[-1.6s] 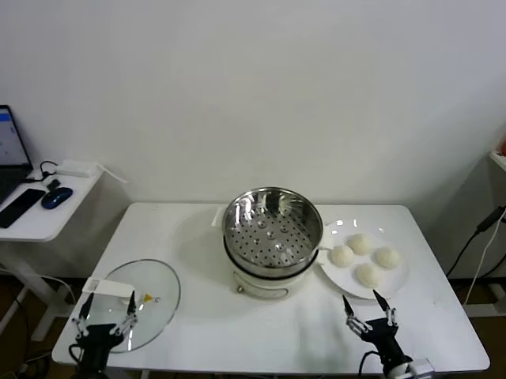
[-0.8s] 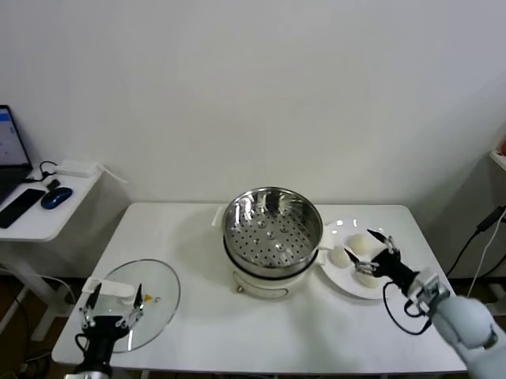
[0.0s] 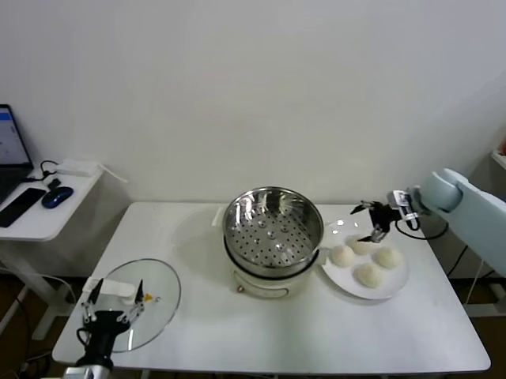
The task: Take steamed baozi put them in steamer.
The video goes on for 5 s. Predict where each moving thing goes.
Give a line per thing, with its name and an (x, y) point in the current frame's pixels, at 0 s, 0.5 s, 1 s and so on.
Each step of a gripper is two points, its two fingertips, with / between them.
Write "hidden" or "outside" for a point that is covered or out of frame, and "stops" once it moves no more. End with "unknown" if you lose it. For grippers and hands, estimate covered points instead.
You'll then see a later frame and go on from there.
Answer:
white steamed bun: (361, 244) (361, 244) (361, 244) (361, 244) (360, 244) (359, 239) (357, 224) (338, 196) (299, 190) (272, 205) (269, 211)
robot's left gripper: (101, 273)/(140, 274) (96, 271)/(136, 271) (95, 271)/(134, 271) (95, 272)/(134, 272) (95, 273)/(134, 273) (95, 274)/(134, 274) (94, 274)/(134, 273) (95, 271)/(135, 270) (91, 268)/(132, 268) (89, 270)/(130, 269) (90, 272)/(130, 271)
robot's right gripper: (358, 214)/(367, 241) (366, 216)/(378, 240) (362, 227)/(373, 250) (358, 231)/(367, 254) (356, 233)/(363, 253) (358, 231)/(364, 249) (351, 210)/(360, 229) (324, 180)/(341, 199) (277, 188)/(300, 201) (257, 203)/(281, 207) (259, 209)/(282, 211)

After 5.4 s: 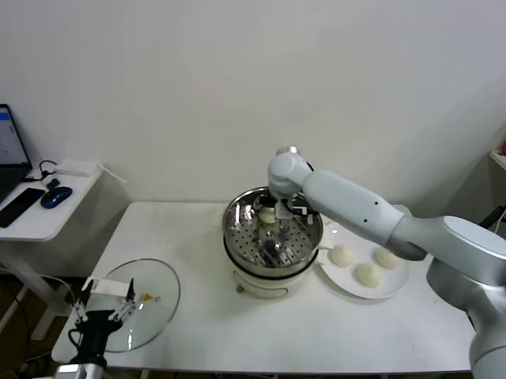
white steamed bun: (342, 256) (342, 256) (342, 256) (342, 256) (342, 256) (342, 256) (342, 256) (342, 256) (341, 254) (342, 239) (330, 211)
robot's left gripper: (90, 274)/(130, 272) (90, 273)/(130, 272) (93, 269)/(133, 268) (95, 269)/(135, 268) (96, 266)/(136, 265) (94, 270)/(134, 269) (95, 267)/(134, 266) (94, 266)/(134, 265) (94, 267)/(134, 266) (93, 266)/(133, 265) (98, 266)/(137, 265)
robot's right gripper: (258, 212)/(281, 213) (257, 209)/(284, 211) (292, 193)/(319, 207) (346, 200)/(360, 226) (353, 226)/(360, 252) (342, 237)/(348, 261) (340, 240)/(345, 264) (339, 244)/(344, 266) (339, 245)/(343, 265) (341, 230)/(345, 249) (329, 195)/(333, 215)

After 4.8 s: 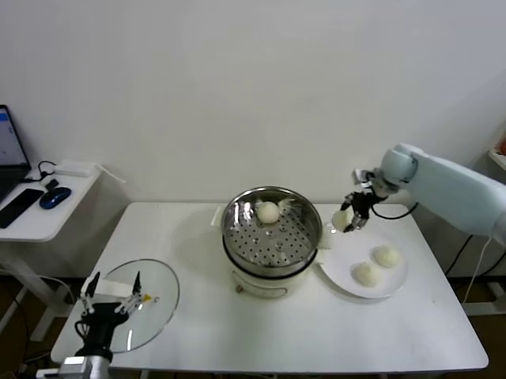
white steamed bun: (343, 220) (309, 197) (268, 215) (248, 227) (245, 231) stops
robot's left gripper: (97, 266)/(136, 265) (98, 265)/(138, 265) (93, 267)/(133, 266) (91, 268)/(131, 267) (91, 270)/(131, 269) (90, 271)/(131, 270) (91, 269)/(132, 269) (91, 273)/(131, 272) (87, 275)/(128, 273) (82, 279)/(123, 277) (83, 278)/(124, 276)
robot's right gripper: (339, 208)/(343, 228) (303, 187)/(307, 209) (259, 206)/(264, 228) (244, 221)/(249, 241) (244, 222)/(248, 242) (243, 217)/(249, 242) (283, 201)/(294, 226) (351, 210)/(366, 237) (371, 240)/(387, 267) (368, 257)/(383, 283) (364, 261)/(378, 286)

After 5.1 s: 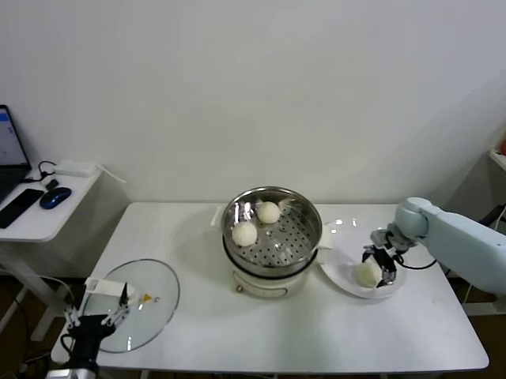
white steamed bun: (368, 275) (368, 269) (367, 263) (362, 253) (339, 228) (302, 220) (278, 239) (274, 250) (271, 256) stops
robot's right gripper: (363, 261)/(377, 286) (360, 262)/(373, 285) (361, 262)/(372, 282) (356, 247)/(370, 268) (328, 220)/(349, 237) (286, 216)/(312, 224) (265, 241)/(291, 244) (260, 256)/(287, 256) (256, 260)/(284, 260) (255, 254)/(286, 254) (268, 224)/(300, 230)

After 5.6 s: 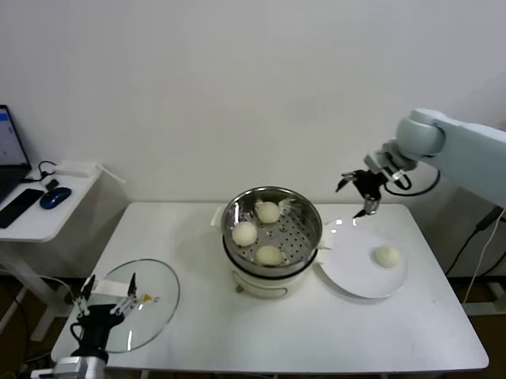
white steamed bun: (387, 257) (387, 257) (387, 257) (387, 257) (387, 257) (386, 253) (385, 245) (356, 213) (321, 206) (298, 219) (299, 228)
robot's right gripper: (336, 191)/(352, 218) (377, 214)/(385, 241) (387, 236)/(396, 261) (385, 241)/(394, 265) (385, 243)/(394, 267) (384, 246)/(392, 268) (383, 238)/(390, 259) (359, 202)/(365, 223) (317, 191)/(323, 214) (298, 207)/(304, 229) (299, 218)/(305, 239)

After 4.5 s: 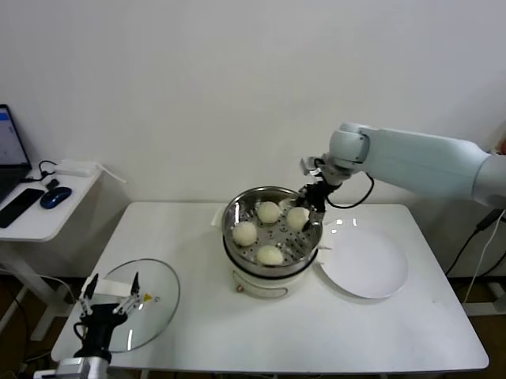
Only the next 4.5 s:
white steamed bun: (298, 219) (299, 228) (297, 231) stops
robot's right gripper: (298, 207)/(304, 229) (299, 218)/(305, 239) (298, 221)/(303, 242) (295, 218)/(302, 242) (295, 210)/(302, 235) (303, 198)/(308, 225) (309, 181)/(302, 210) (324, 179)/(303, 202) (363, 209)/(334, 221) (370, 246)/(340, 254)

